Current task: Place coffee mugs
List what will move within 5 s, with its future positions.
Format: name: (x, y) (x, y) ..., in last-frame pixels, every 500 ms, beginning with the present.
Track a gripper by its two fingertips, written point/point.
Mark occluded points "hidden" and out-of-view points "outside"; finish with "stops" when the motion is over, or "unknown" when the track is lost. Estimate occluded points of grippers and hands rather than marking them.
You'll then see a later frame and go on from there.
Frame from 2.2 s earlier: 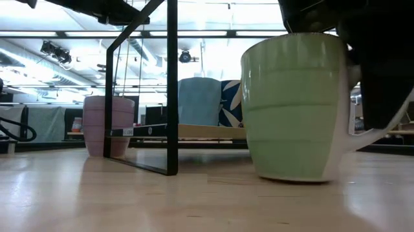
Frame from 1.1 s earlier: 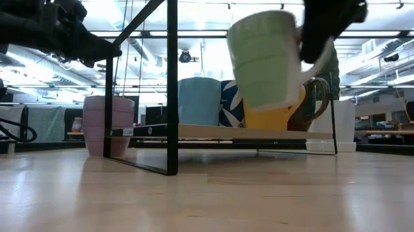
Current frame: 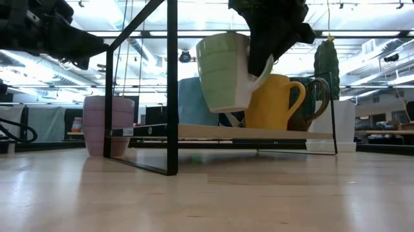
green and white mug: (230, 72) (237, 82) (240, 90) stops
robot's left gripper: (110, 47)/(105, 42) (107, 53)/(101, 47) (107, 54)/(102, 48) (107, 54)/(102, 48) (106, 54)/(101, 49) (111, 75)/(110, 71) (108, 81)/(108, 77) (106, 90)/(106, 88) (114, 101)/(115, 98) (120, 107)/(119, 101) (115, 122)/(114, 118)
robot's right gripper: (252, 70)/(256, 72) (263, 85)/(267, 86) (259, 93)/(264, 95) (256, 99)/(267, 102) (247, 59)/(266, 72) outside/(274, 25) outside/(280, 15) (285, 21)/(284, 33) (291, 29)/(287, 41) (287, 30)/(282, 40) (284, 31)/(279, 41)

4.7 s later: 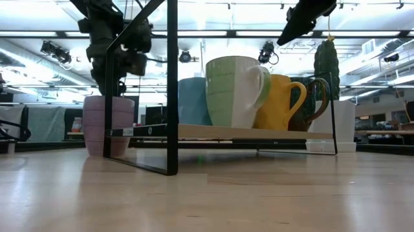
purple ribbed mug: (109, 126) (111, 125) (126, 103) (144, 85) (154, 84) (155, 91) stops
robot's left gripper: (117, 112)/(115, 106) (115, 124)/(114, 122) (138, 95)/(138, 94) (139, 88)/(139, 88) (151, 85)/(151, 84) (154, 92)/(155, 92) (155, 92)/(155, 91) (152, 72)/(152, 67) (127, 37)/(124, 26) (6, 19)/outside outside
robot's right gripper: (285, 31)/(280, 41) (284, 31)/(279, 41) (283, 30)/(279, 40) (286, 27)/(280, 38) (288, 26)/(281, 37) (290, 26)/(282, 37) (290, 26)/(283, 37) (293, 25)/(286, 37) (306, 4)/(300, 19) outside/(311, 5) outside/(296, 14)

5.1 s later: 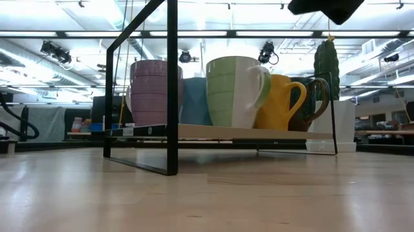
pink bubble mug: hidden hidden hidden (48, 73) (91, 85) (128, 93) (144, 99) (129, 101) (145, 100) (161, 100) (256, 56)
robot's left gripper: outside outside outside (82, 85)/(81, 81) (119, 87)/(119, 84) (142, 78)/(148, 63) (138, 73)/(144, 52) (116, 61)/(116, 34) (98, 59)/(87, 31) (91, 35)/(71, 1) outside
robot's right gripper: outside/(293, 8) outside outside outside outside outside outside outside (177, 23)/(191, 47) (191, 52)/(194, 59) (309, 33)/(307, 39)

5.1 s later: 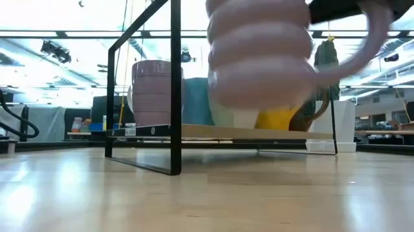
pink bubble mug: (279, 45) (231, 45) (211, 61) (199, 80) stops
robot's left gripper: outside outside outside outside outside outside (103, 3)/outside (111, 40)/(111, 40) (113, 34)/(112, 33) (113, 38)/(112, 36) (113, 38)/(112, 37)
robot's right gripper: (309, 15)/(308, 21) (256, 17)/(259, 22) (229, 51)/(233, 55) (215, 61)/(221, 66) (215, 33)/(228, 53) outside/(275, 7) outside/(306, 14) outside/(319, 25) (333, 6)/(317, 35) stops

